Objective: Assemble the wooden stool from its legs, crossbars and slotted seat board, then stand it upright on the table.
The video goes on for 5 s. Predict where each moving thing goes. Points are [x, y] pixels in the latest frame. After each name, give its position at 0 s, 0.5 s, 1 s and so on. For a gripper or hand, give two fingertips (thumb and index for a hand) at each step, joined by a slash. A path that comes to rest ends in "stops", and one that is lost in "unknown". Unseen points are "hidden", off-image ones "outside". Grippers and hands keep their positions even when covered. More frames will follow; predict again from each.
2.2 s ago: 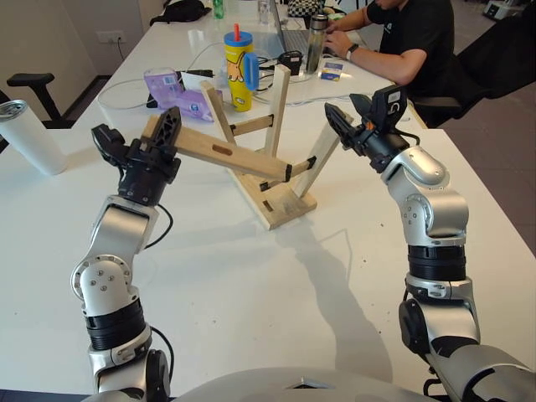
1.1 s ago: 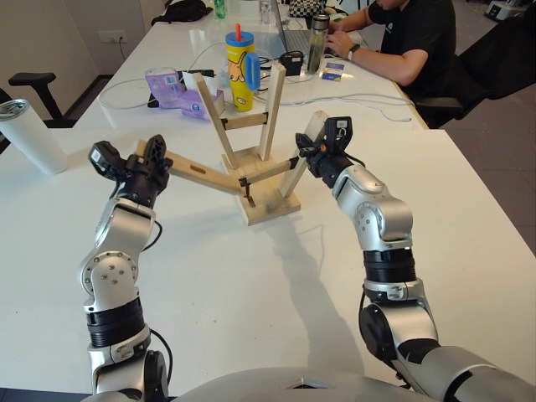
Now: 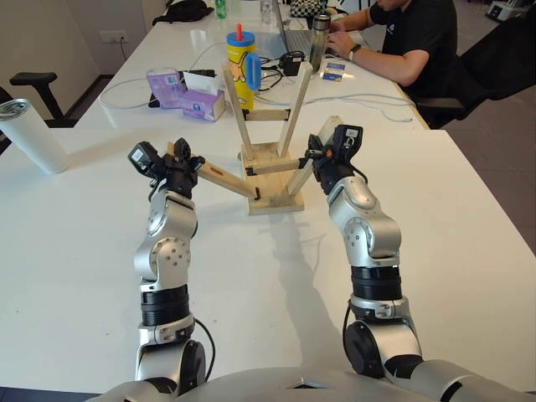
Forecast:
slotted wooden stool leg: [213, 173] [221, 168] [230, 162] [236, 158] [236, 157] [240, 157] [244, 158] [244, 158] [241, 157] [237, 160] [234, 166]
wooden stool frame with slotted seat: [275, 151] [275, 151] [276, 151] [276, 151] [276, 151] [276, 151] [277, 151] [277, 151] [273, 150] [267, 150] [264, 155]
left gripper: [172, 145]/[183, 138] [190, 135]/[201, 130] [208, 125]/[220, 121] [220, 119]/[232, 116] [222, 118]/[234, 116] [226, 118]/[241, 116] [231, 122]/[250, 122] [230, 128]/[255, 129] [226, 122]/[254, 123] [220, 123]/[249, 124] [215, 146]/[244, 148]
right gripper: [311, 135]/[332, 133] [311, 135]/[333, 134] [312, 135]/[334, 135] [312, 136]/[335, 136] [312, 136]/[335, 136] [309, 136]/[334, 136] [308, 137]/[334, 136] [309, 136]/[334, 135] [306, 129]/[332, 128] [302, 123]/[328, 121] [298, 126]/[325, 124]
human hand on the right: [330, 30]/[323, 28] [329, 30]/[323, 28] [329, 29]/[322, 28] [328, 29]/[322, 28] [329, 30]/[322, 28] [329, 30]/[322, 28] [329, 30]/[323, 28] [330, 29]/[324, 27] [329, 28]/[323, 25] [328, 25]/[322, 20] [326, 21]/[320, 16]

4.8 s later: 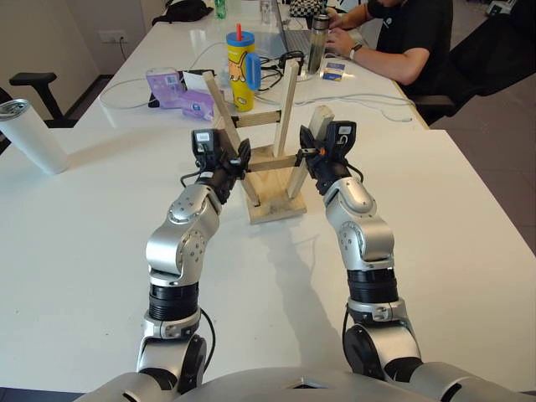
slotted wooden stool leg: [238, 164] [233, 167] [230, 169] [229, 170] [229, 170] [233, 173] [238, 171] [232, 172] [224, 173] [210, 185] [196, 196]
wooden stool frame with slotted seat: [267, 153] [263, 156] [262, 158] [262, 159] [262, 159] [265, 162] [267, 159] [263, 157] [258, 157] [241, 166] [225, 174]
left gripper: [218, 137]/[247, 139] [212, 139]/[241, 141] [206, 128]/[235, 129] [185, 87]/[216, 83] [155, 28]/[187, 14] [194, 88]/[224, 80] [187, 73]/[213, 59] [161, 75]/[184, 59] [134, 87]/[155, 70] [130, 136]/[148, 126] [127, 185]/[141, 183]
right gripper: [301, 126]/[327, 124] [296, 123]/[322, 121] [292, 118]/[317, 116] [309, 76]/[334, 75] [339, 9]/[366, 9] [303, 80]/[323, 73] [294, 94]/[312, 89] [293, 117]/[308, 113] [291, 147]/[302, 143] [296, 138]/[306, 135] [301, 129]/[309, 126]
human hand on the right: [327, 22]/[322, 16] [326, 23]/[320, 19] [327, 26]/[321, 23] [328, 27]/[321, 25] [328, 27]/[322, 25] [330, 35]/[323, 33] [329, 31]/[321, 29] stops

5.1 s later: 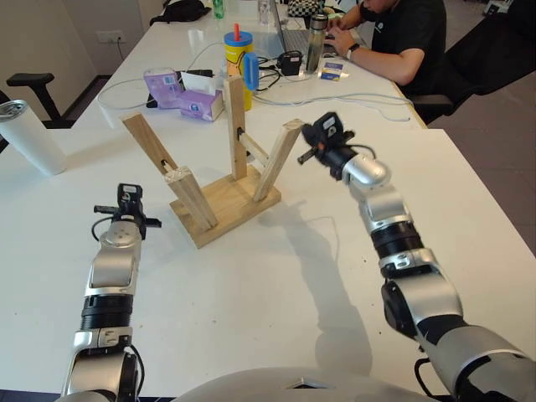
slotted wooden stool leg: [192, 199] [173, 207] [169, 211] [180, 213] [191, 199] [201, 178] [210, 156] [214, 147] [216, 139] [219, 119] [222, 127]
wooden stool frame with slotted seat: [220, 176] [226, 193] [229, 199] [238, 196] [244, 192] [249, 188] [254, 183] [256, 180] [259, 172] [266, 141] [268, 116]
left gripper: [126, 198]/[139, 198] [145, 202]/[153, 203] [142, 215]/[149, 217] [169, 231]/[176, 234] [186, 229]/[192, 233] [188, 219]/[194, 222] [190, 209]/[195, 212] [194, 206]/[200, 209] [197, 201]/[204, 204] [195, 160]/[202, 164] [188, 106]/[197, 108]
right gripper: [302, 126]/[310, 124] [288, 162]/[292, 158] [312, 204]/[317, 200] [313, 235]/[318, 232] [309, 232]/[314, 228] [314, 215]/[319, 212] [318, 198]/[323, 195] [316, 201]/[321, 197] [314, 204]/[319, 201] [324, 178]/[330, 175] [337, 130]/[343, 126]
human hand on the right: [329, 27]/[322, 25] [329, 26]/[322, 25] [328, 25]/[322, 23] [330, 26]/[324, 24] [330, 27]/[324, 24] [328, 27]/[322, 24] [326, 27]/[320, 24] [329, 18]/[324, 13] [333, 8]/[327, 3] outside outside

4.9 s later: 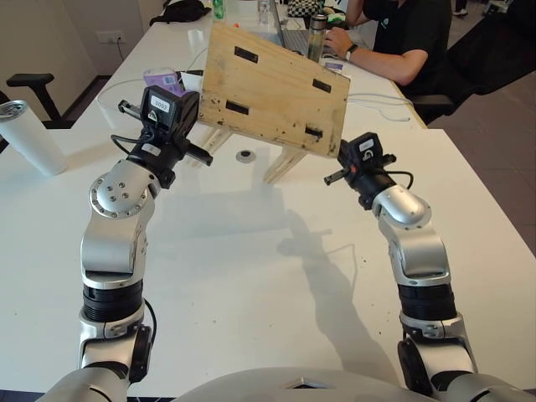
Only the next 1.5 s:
slotted wooden stool leg: [219, 120] [229, 141] stops
wooden stool frame with slotted seat: [270, 104] [265, 141] stops
left gripper: [192, 92]/[200, 95] [180, 142]/[188, 145] [176, 183]/[184, 184] [188, 195]/[194, 194]
right gripper: [337, 143]/[343, 139] [335, 114]/[341, 111] [329, 163]/[335, 162] [336, 189]/[342, 188]

